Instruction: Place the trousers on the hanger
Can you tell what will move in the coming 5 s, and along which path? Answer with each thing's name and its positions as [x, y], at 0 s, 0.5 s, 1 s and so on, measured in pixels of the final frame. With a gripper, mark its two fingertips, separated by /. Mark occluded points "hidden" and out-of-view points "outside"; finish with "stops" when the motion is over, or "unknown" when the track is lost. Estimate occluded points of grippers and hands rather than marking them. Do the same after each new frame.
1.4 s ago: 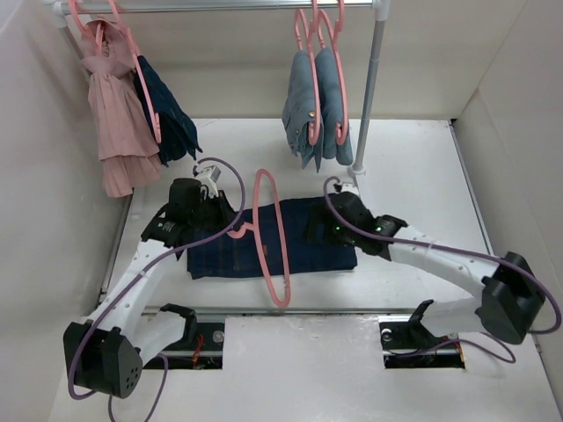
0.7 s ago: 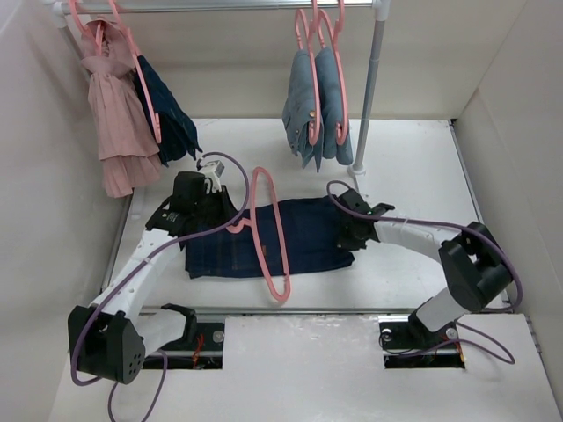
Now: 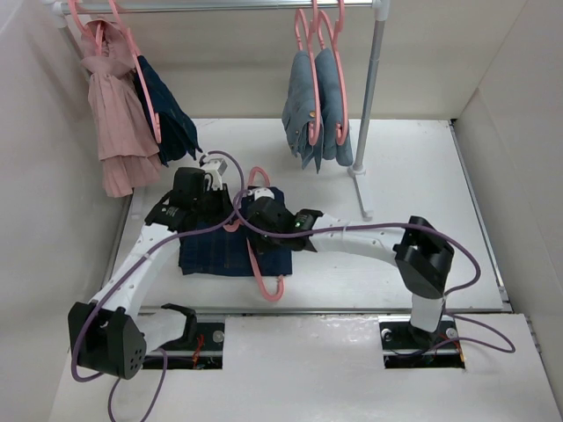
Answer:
dark blue trousers: [238, 237] [237, 236] [236, 236] [235, 235] [234, 235] [234, 235] [237, 237] [246, 239] [250, 240] stops
pink plastic hanger: [261, 232] [260, 231] [259, 231] [258, 230] [257, 227] [256, 224] [263, 222] [269, 220] [271, 223] stops
robot's left gripper: [236, 215]/[238, 215] [238, 212]/[240, 212] [239, 212]/[241, 212] [238, 211]/[240, 212] [239, 207]/[241, 208] [238, 205]/[240, 205] [216, 195]/[244, 198] [227, 211]/[243, 210] [229, 191]/[246, 201] [220, 198]/[245, 204] [230, 207]/[237, 208]
robot's right gripper: [256, 245]/[256, 245] [251, 248]/[253, 248] [258, 240]/[269, 235] [257, 205]/[257, 205] [257, 228]/[259, 228] [240, 250]/[260, 241] [258, 245]/[261, 245] [266, 245]/[268, 245] [263, 240]/[265, 240] stops

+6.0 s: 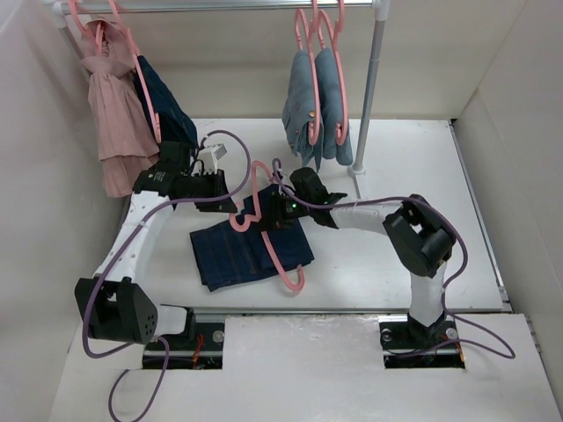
dark blue trousers: [252, 242] [252, 241] [252, 240] [252, 239] [252, 239] [247, 236] [239, 234] [243, 226] [254, 237] [260, 242] [262, 243]
pink plastic hanger: [272, 227] [274, 225] [277, 220] [281, 215] [281, 215] [277, 216] [268, 220] [270, 211] [279, 222] [285, 228] [290, 231]
robot's left gripper: [235, 209]/[237, 209] [221, 204]/[244, 205] [231, 229]/[247, 224] [250, 239]/[270, 234] [263, 233]/[268, 231] [257, 214]/[258, 214] [246, 215]/[246, 216] [248, 206]/[248, 207] [245, 222]/[245, 222] [239, 229]/[240, 229] [238, 228]/[239, 229]
robot's right gripper: [255, 231]/[257, 231] [258, 233]/[260, 234] [269, 220]/[271, 221] [272, 218]/[272, 219] [271, 218]/[272, 219] [272, 219]/[273, 220] [260, 219]/[260, 220] [265, 211]/[265, 212] [274, 217]/[273, 220] [280, 223]/[280, 226] [283, 227]/[283, 230]

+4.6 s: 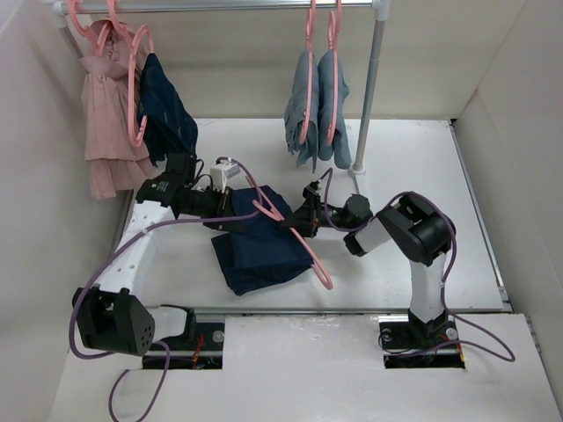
dark blue trousers: [260, 243] [262, 244] [258, 243] [256, 247] [254, 248] [249, 246] [243, 256] [247, 255] [270, 242] [287, 245] [263, 233]
pink plastic hanger: [286, 229] [291, 232] [291, 231] [288, 228] [288, 226] [289, 227] [291, 233] [289, 223] [314, 218] [322, 229] [285, 223]
robot's left gripper: [241, 227]/[242, 227] [238, 228]/[239, 229] [232, 229]/[233, 230] [220, 238]/[222, 239] [221, 237]/[223, 238] [219, 230]/[220, 231] [233, 205]/[235, 206] [241, 222]/[242, 223] [228, 254]/[229, 256] [228, 231]/[241, 260] [260, 206]/[267, 242]
robot's right gripper: [281, 225]/[280, 227] [284, 226]/[284, 229] [288, 223]/[287, 226] [288, 222]/[288, 225] [285, 218]/[285, 221] [290, 216]/[290, 219] [291, 228]/[291, 229] [283, 213]/[284, 213] [320, 200]/[321, 200] [327, 214]/[328, 214] [284, 202]/[286, 202]

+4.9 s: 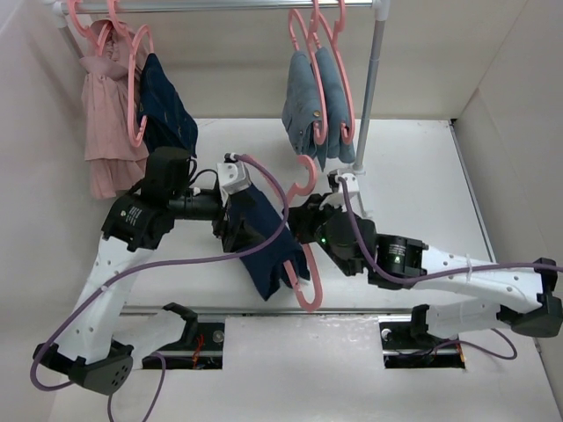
dark blue trousers: [266, 237] [252, 213] [239, 192] [240, 179] [242, 185] [246, 171] [243, 137] [242, 126] [227, 120] [224, 120] [221, 109]
pink plastic hanger: [288, 227] [268, 205] [252, 185] [251, 176] [242, 158] [244, 123] [235, 82] [231, 72] [218, 71] [213, 72] [208, 69]
robot's left gripper: [258, 203]/[266, 240] [264, 209]/[273, 237] [265, 204]/[277, 229] [270, 216]/[274, 222] [264, 210]/[266, 212] [260, 170]/[260, 170] [258, 109]/[257, 107] [254, 94]/[254, 91] [241, 105]/[239, 94] [227, 112]/[230, 107] [212, 119]/[228, 115]
robot's right gripper: [286, 206]/[287, 206] [259, 170]/[261, 170] [252, 163]/[253, 163] [249, 162]/[250, 162] [241, 152]/[244, 152] [254, 131]/[279, 129] [265, 143]/[290, 140] [266, 144]/[292, 140] [266, 150]/[292, 145] [262, 159]/[288, 153] [263, 168]/[289, 161]

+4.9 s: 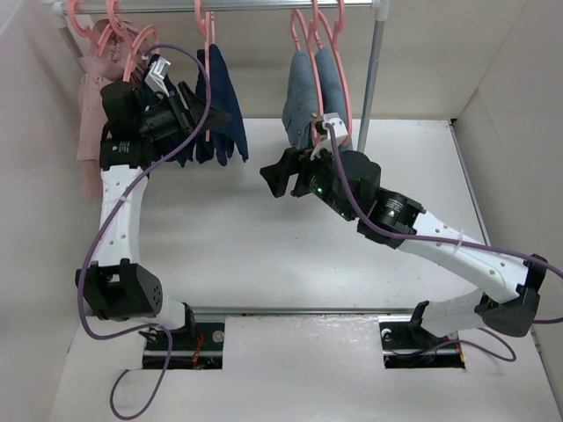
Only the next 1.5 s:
dark blue trousers: [221, 109] [224, 111] [224, 115] [223, 121]
robot's left gripper: [216, 120]/[230, 115] [190, 113]/[217, 112] [139, 147]/[184, 156] [169, 216]/[206, 226]
robot's right gripper: [262, 167]/[288, 160] [264, 170]/[289, 162] [277, 188]/[307, 178] [342, 220]/[370, 227]

